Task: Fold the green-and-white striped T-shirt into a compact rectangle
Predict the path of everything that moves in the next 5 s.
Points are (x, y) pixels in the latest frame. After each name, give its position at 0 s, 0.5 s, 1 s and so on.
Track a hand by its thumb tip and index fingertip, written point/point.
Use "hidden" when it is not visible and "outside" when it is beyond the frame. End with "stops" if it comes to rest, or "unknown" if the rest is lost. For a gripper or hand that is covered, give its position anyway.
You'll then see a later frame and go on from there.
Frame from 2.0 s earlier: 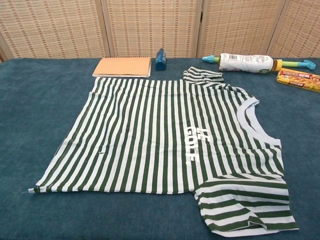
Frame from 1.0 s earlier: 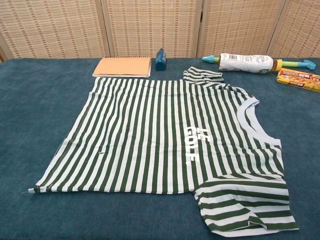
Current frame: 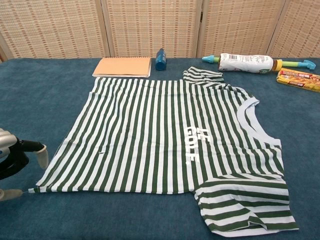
left robot hand: (22, 193)/(45, 167) (34, 199)/(55, 173) (42, 193)/(60, 170) (45, 189)/(59, 174) (47, 184)/(57, 178) (47, 178)/(55, 176) (47, 175)/(54, 175) (46, 174)/(53, 174) (45, 173)/(52, 172) (40, 171)/(47, 169) (20, 173)/(26, 172)
right robot hand: outside outside outside outside outside outside (307, 182)/(282, 149) (292, 191)/(268, 162) (280, 191)/(265, 173) (277, 186)/(271, 177) (290, 187)/(287, 179)

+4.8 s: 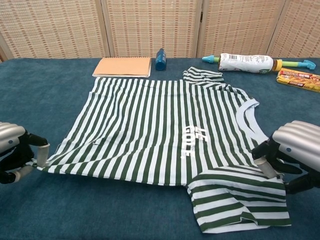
green-and-white striped T-shirt: (173, 143) (177, 155) (166, 167) (161, 177) (172, 170) (166, 157) (162, 151) (162, 147) (159, 142) stops
left robot hand: (33, 167)/(41, 166) (0, 181)/(3, 181) outside outside outside (26, 136)/(34, 136) (53, 116)/(59, 116) (63, 110)/(70, 110) (66, 107)/(74, 107) (68, 107)/(74, 106) (64, 108)/(83, 90)
right robot hand: (277, 185)/(273, 177) (311, 191)/(307, 182) outside outside (315, 185)/(315, 178) (284, 134)/(285, 128) (261, 124)/(262, 119) (257, 118)/(258, 113) (250, 111)/(251, 106) (248, 113)/(249, 108) (248, 115)/(236, 96)

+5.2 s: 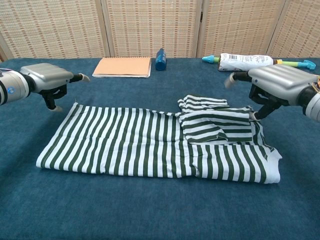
left robot hand: (62, 109)/(89, 80) (51, 103)/(76, 68) (36, 99)/(59, 58) (21, 99)/(43, 55) (11, 102)/(34, 56) (7, 101)/(29, 55) (6, 103)/(29, 57) (6, 107)/(31, 61) (5, 109)/(30, 63) (3, 110)/(28, 64) (2, 110)/(27, 63)
right robot hand: (250, 116)/(227, 86) (241, 109)/(222, 64) (256, 126)/(242, 103) (251, 138)/(242, 125) (244, 139)/(237, 130) (240, 126)/(236, 122) (241, 128)/(238, 126) (242, 133)/(239, 131) (242, 133)/(238, 133) (240, 124)/(236, 126) (237, 111)/(234, 113)

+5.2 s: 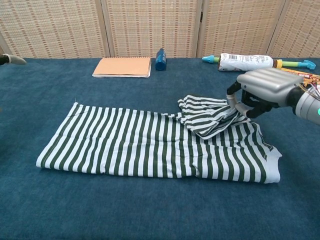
left robot hand: (1, 109)/(26, 63) (0, 110)/(20, 65) (0, 114)/(14, 69) (0, 116)/(12, 71) (0, 119)/(8, 75) (0, 121)/(5, 78) (0, 122)/(6, 80) (0, 122)/(6, 79) (0, 121)/(7, 79) (0, 122)/(9, 81) (0, 123)/(11, 83)
right robot hand: (237, 106)/(234, 107) (231, 86)/(229, 86) (224, 81)/(216, 73) (212, 91)/(203, 77) (203, 103)/(193, 89) (200, 103)/(192, 95) (200, 102)/(196, 96) (201, 99)/(198, 93) (204, 102)/(201, 95) (214, 117)/(211, 109) (223, 133)/(209, 117)

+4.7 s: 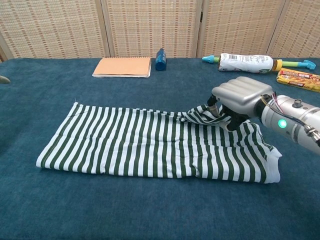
left robot hand: (0, 123)/(10, 82) (0, 124)/(11, 83) (0, 122)/(12, 82) (0, 122)/(13, 83) (0, 115)/(14, 76) (9, 109)/(35, 79) (28, 115)/(56, 89) (39, 126)/(68, 102) (47, 133)/(77, 110) (54, 134)/(85, 112) (59, 135)/(91, 113)
right robot hand: (220, 124)/(217, 116) (225, 140)/(203, 118) (238, 124)/(219, 106) (243, 145)/(227, 134) (245, 125)/(228, 115) (271, 80)/(253, 59) (312, 82)/(298, 58) (319, 81)/(314, 56) outside outside outside

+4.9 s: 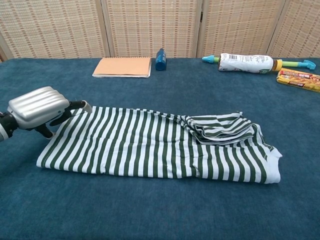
green-and-white striped T-shirt: (158, 145) (158, 145) (159, 144) (159, 144) (159, 143) (151, 143) (123, 142) (90, 140) (89, 139) (104, 137) (119, 135)
left robot hand: (58, 135)/(91, 112) (62, 136)/(90, 115) (67, 131)/(87, 118) (69, 129)/(81, 119) (70, 127)/(75, 122) (58, 124)/(63, 119) (23, 118)/(28, 112) outside (10, 110)/(19, 104) (67, 97)/(76, 93) (121, 103)/(129, 100)

